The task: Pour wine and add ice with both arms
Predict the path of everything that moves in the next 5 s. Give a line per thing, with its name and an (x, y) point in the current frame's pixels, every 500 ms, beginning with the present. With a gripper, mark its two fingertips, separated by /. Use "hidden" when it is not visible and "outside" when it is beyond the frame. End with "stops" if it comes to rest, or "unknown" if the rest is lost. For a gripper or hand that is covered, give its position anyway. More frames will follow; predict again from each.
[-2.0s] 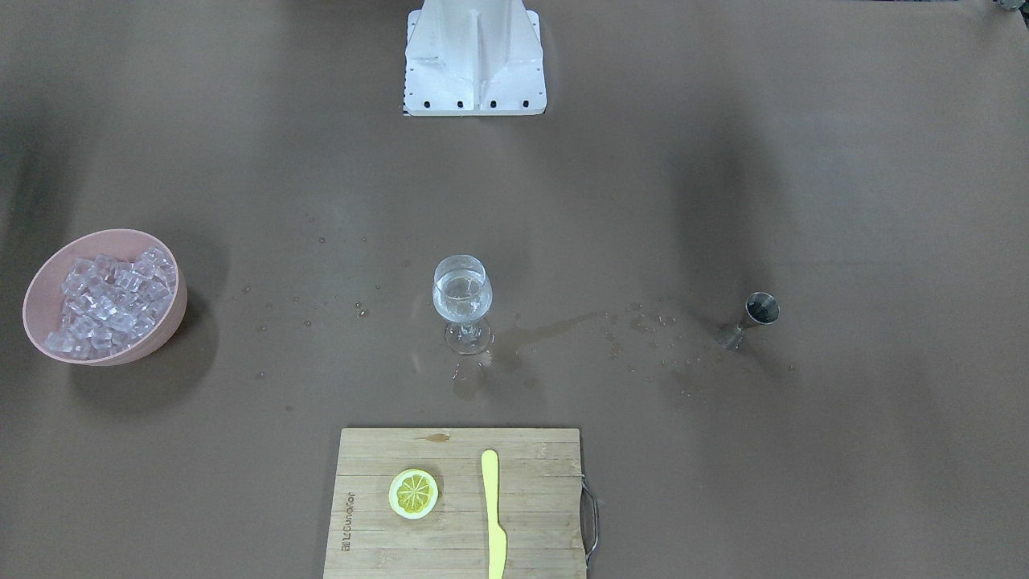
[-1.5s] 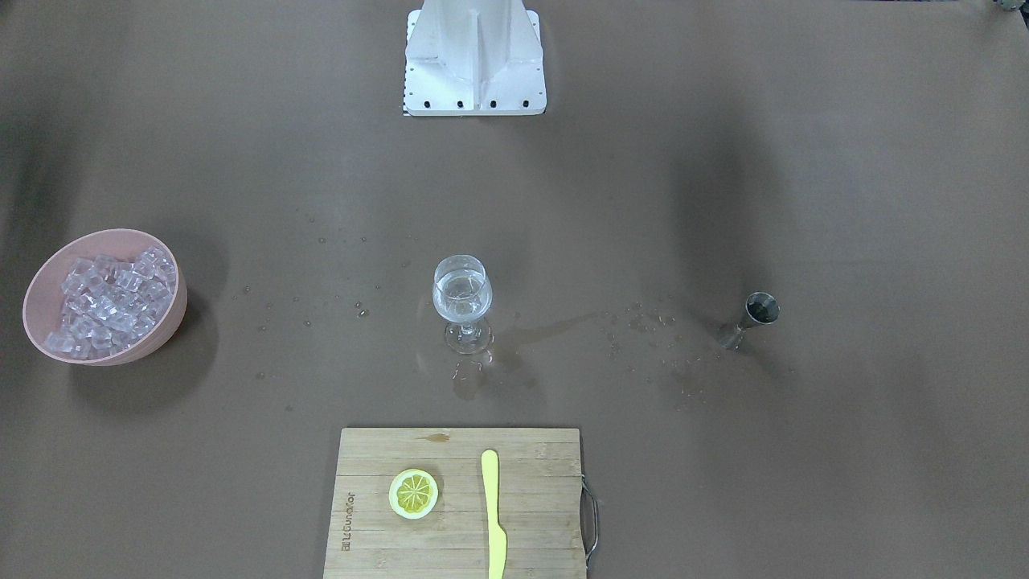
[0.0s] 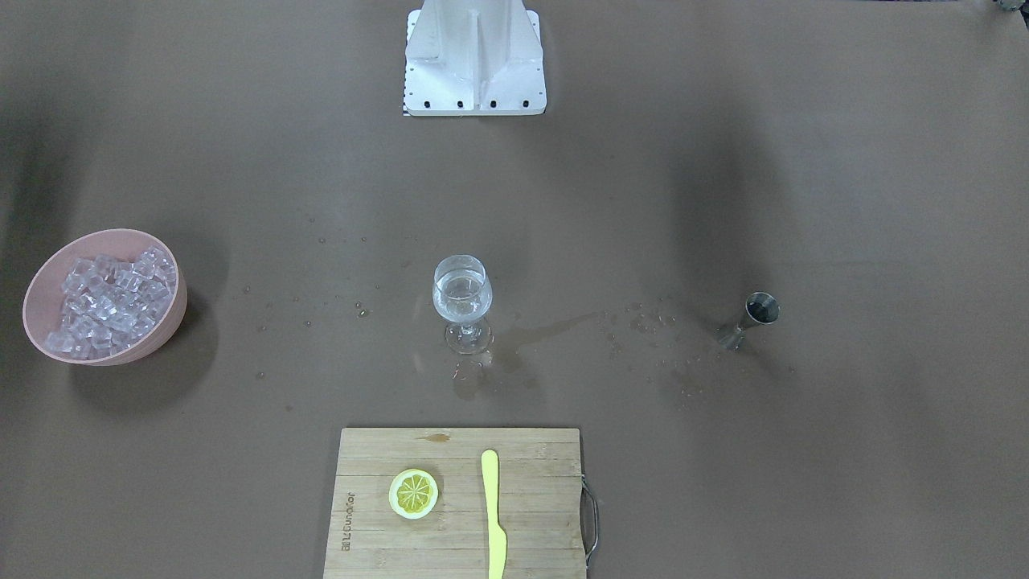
robot's left gripper: outside outside outside outside outside (988, 158)/(924, 162) (823, 178)/(761, 190) (746, 208)/(690, 228) (735, 240)/(688, 266) (739, 262)/(696, 291) (741, 276)/(700, 306)

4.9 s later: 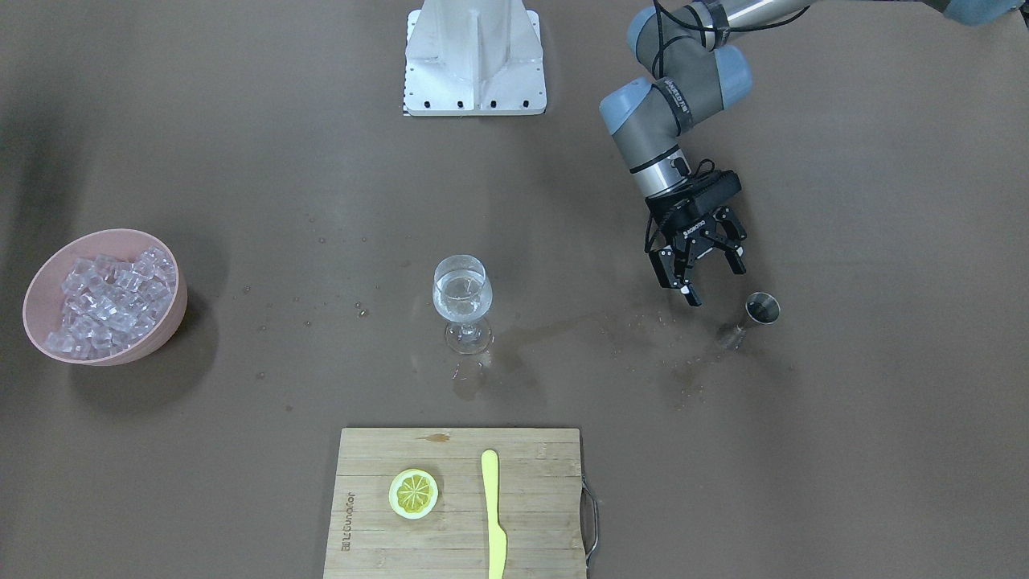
steel jigger: (748, 320) (748, 320) (748, 320) (748, 320) (748, 320) (751, 316) (730, 285) (680, 239) (594, 216) (536, 205) (503, 204)
robot's left gripper: (739, 275)/(698, 304) (752, 284)/(710, 314) (770, 294)/(729, 327) (771, 307)/(732, 341) (773, 315)/(737, 347) (766, 333)/(758, 341) (758, 314)/(747, 321) (686, 268)/(671, 272) (589, 242)/(573, 241) (529, 228)/(512, 227) (504, 210)/(488, 208)

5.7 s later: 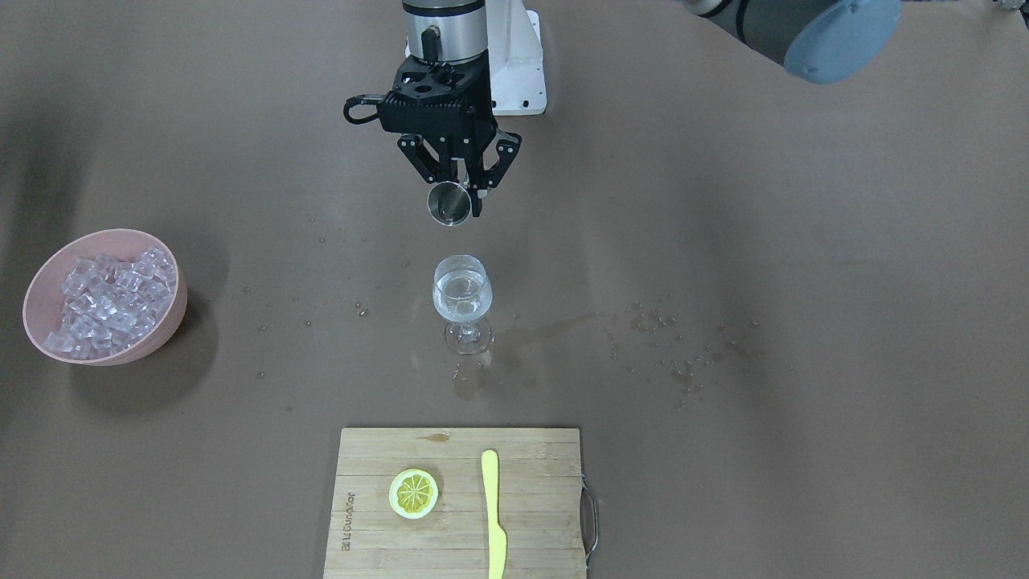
steel jigger: (453, 203) (461, 201) (469, 200) (474, 199) (474, 193) (474, 184) (470, 181) (499, 178) (572, 169) (637, 183) (701, 203)
robot's left gripper: (477, 214)/(461, 213) (494, 220)/(479, 219) (502, 210)/(488, 210) (502, 190)/(488, 191) (514, 172)/(499, 173) (518, 170)/(504, 170) (500, 173)/(486, 174) (493, 188)/(478, 189) (578, 180)/(561, 180) (660, 201)/(642, 201) (729, 222)/(712, 225)

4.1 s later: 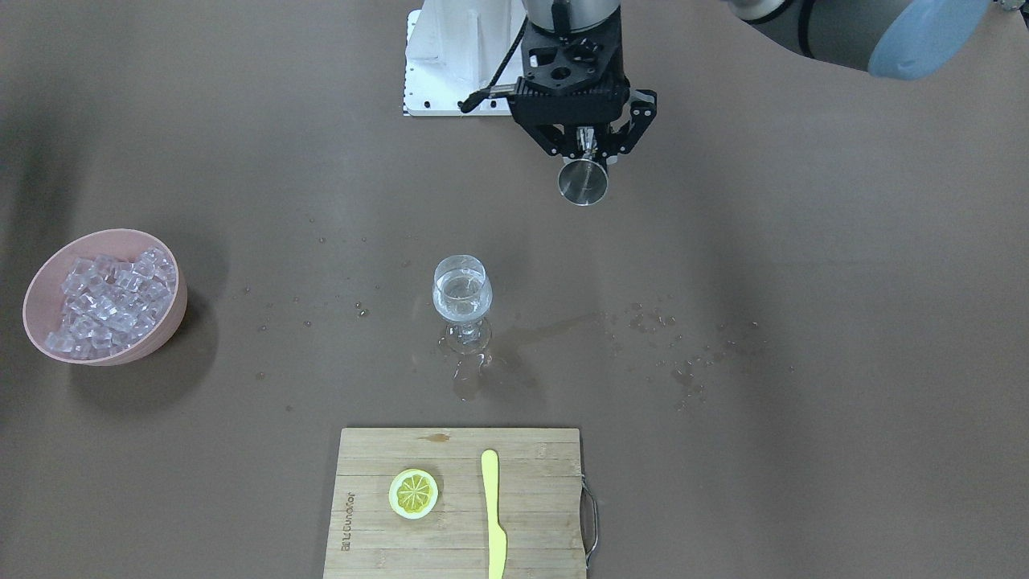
steel jigger: (585, 167) (649, 187) (712, 207) (738, 223) (734, 238) (730, 249) (708, 247) (700, 247) stops
robot's left gripper: (598, 180)/(580, 180) (674, 203)/(656, 204) (735, 227)/(719, 231) (745, 248)/(732, 252) (740, 262)/(728, 266) (741, 272)/(731, 275) (711, 267)/(701, 271) (711, 265)/(690, 272) (714, 259)/(681, 270) (713, 228)/(663, 242) (710, 151)/(655, 167)
robot's right gripper: outside outside outside (27, 235)/outside (82, 240)/(8, 245) stops

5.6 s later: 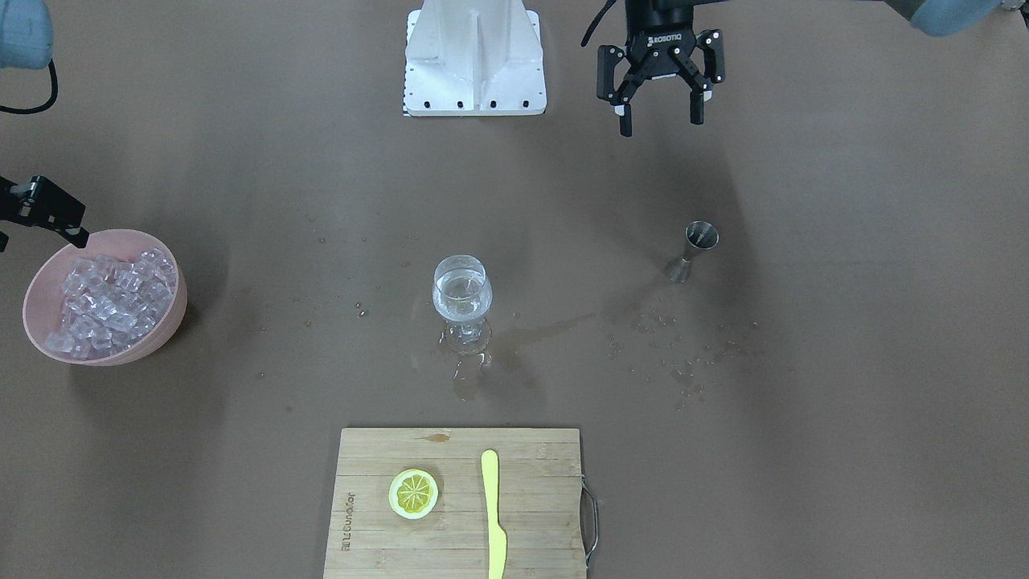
clear ice cube: (117, 301) (117, 301) (117, 301) (117, 301) (117, 301) (116, 302) (114, 304) (107, 305) (98, 305) (177, 298) (276, 288)
robot's left gripper: (695, 126)/(630, 137) (789, 135)/(710, 147) (893, 147)/(799, 158) (910, 159)/(815, 170) (911, 161)/(816, 172) (911, 161)/(816, 172) (913, 161)/(818, 172) (912, 160)/(818, 171) (919, 157)/(825, 168) (956, 157)/(858, 168) outside/(1011, 201)
robot's right gripper: (84, 241)/(9, 247) (99, 259)/(21, 270) (114, 284)/(41, 310) (125, 283)/(58, 316) (129, 281)/(68, 315) (127, 292)/(75, 322) (118, 297)/(85, 316) (105, 294)/(88, 304) (106, 296)/(87, 306) (127, 282)/(106, 292) (246, 266)/(225, 275)

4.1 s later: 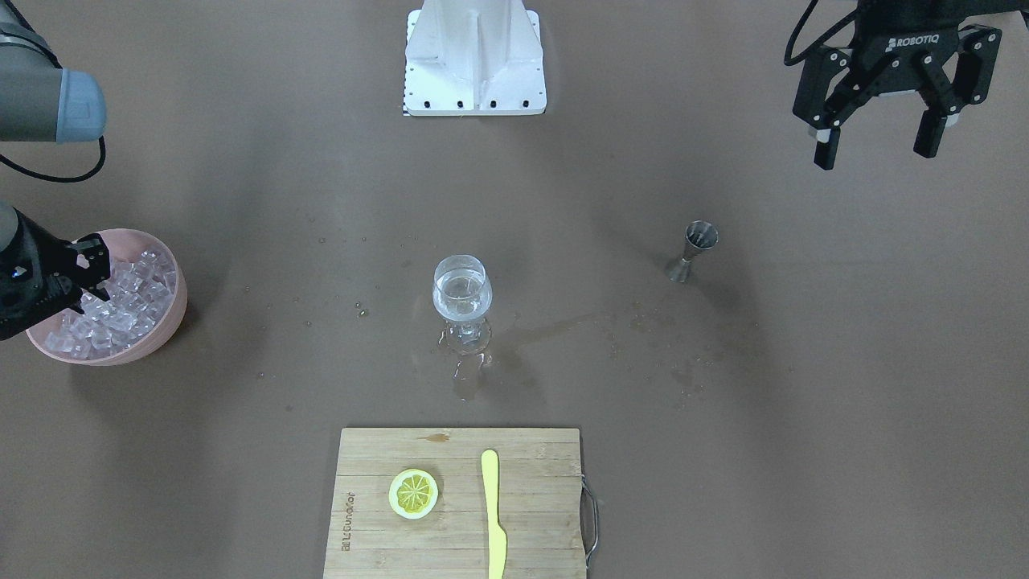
clear ice cube: (97, 306) (195, 296) (293, 287) (380, 277) (434, 266) (458, 281) (461, 295) stops
robot's left gripper: (920, 157)/(826, 168) (977, 160)/(876, 171) outside outside outside outside outside outside outside outside outside
robot's right gripper: (105, 295)/(86, 305) (141, 280)/(120, 290) (274, 267)/(253, 275) (409, 260)/(390, 266) (457, 254)/(439, 260) (469, 246)/(445, 253) (476, 233)/(418, 252) (319, 235)/(253, 260) (62, 300)/outside outside outside

